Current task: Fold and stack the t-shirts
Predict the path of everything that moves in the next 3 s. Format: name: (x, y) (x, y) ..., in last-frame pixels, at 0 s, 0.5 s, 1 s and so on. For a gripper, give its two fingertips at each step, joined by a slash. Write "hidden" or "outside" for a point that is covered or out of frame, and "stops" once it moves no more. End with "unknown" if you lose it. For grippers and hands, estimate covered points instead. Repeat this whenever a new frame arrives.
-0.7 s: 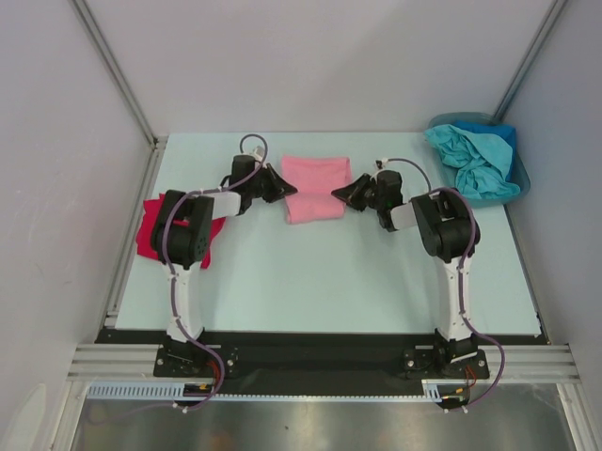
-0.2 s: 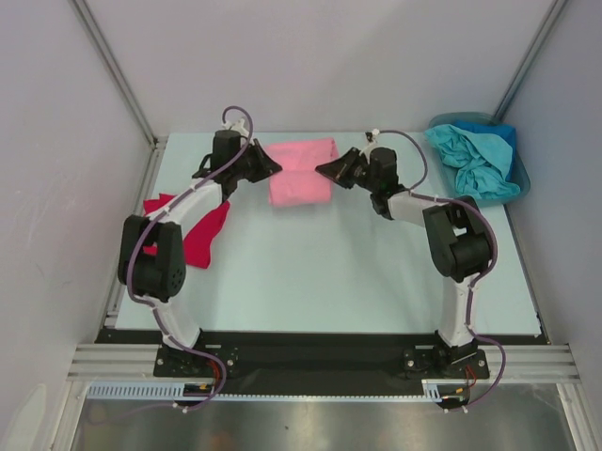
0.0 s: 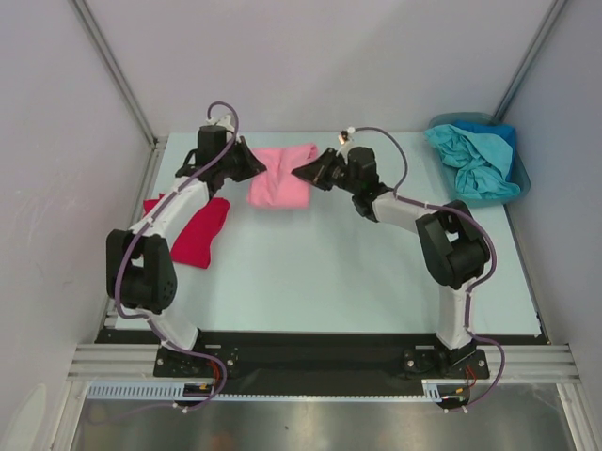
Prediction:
folded pink t-shirt: (281, 177) (244, 191) (216, 202) (192, 221) (187, 232) (186, 239) (185, 247)
robot's left gripper: (263, 168)/(263, 168) (216, 182)/(216, 182) (186, 188)/(186, 188) (158, 205)/(158, 205) (137, 238)/(146, 232) (126, 236)/(135, 228) (159, 176)/(169, 168)
robot's right gripper: (294, 173)/(294, 174) (264, 188)/(265, 188) (239, 202)/(239, 202) (212, 215)/(212, 215) (208, 245)/(212, 246) (207, 250)/(223, 254) (249, 175)/(267, 180)

